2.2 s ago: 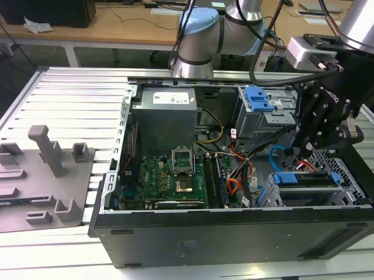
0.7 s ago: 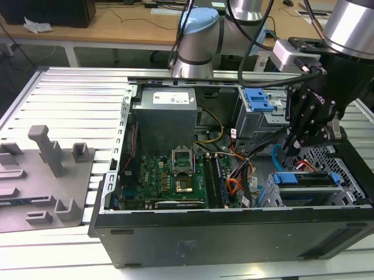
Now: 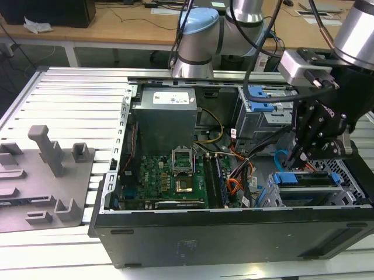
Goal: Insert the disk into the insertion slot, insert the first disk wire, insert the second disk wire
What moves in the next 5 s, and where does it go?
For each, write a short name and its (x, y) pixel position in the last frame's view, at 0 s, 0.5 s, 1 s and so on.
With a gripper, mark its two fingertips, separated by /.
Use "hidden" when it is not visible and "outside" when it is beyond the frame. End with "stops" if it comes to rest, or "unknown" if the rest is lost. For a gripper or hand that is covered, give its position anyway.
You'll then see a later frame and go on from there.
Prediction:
blue SATA data cable: (283, 160) (288, 161) stops
black two-finger gripper: (286, 172)/(291, 176) (295, 175)/(300, 179) (299, 176)/(304, 180) (300, 177)/(305, 181) (300, 177)/(305, 181) (300, 177)/(304, 181) (300, 178)/(304, 182) (300, 179)/(304, 183) (299, 180)/(304, 184) (299, 180)/(304, 184) (302, 173)/(307, 177)

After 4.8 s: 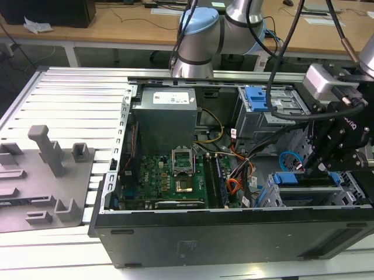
black two-finger gripper: (301, 177)/(306, 181) (304, 168)/(309, 172) (302, 165)/(308, 169) (298, 167)/(303, 171) (298, 170)/(303, 174) (297, 174)/(302, 178) stops

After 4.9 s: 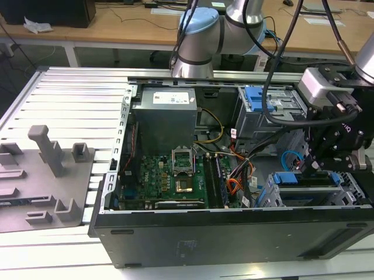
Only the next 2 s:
black two-finger gripper: (296, 176)/(301, 180) (297, 174)/(302, 178) (301, 165)/(306, 169) (297, 164)/(303, 168) (293, 164)/(298, 168)

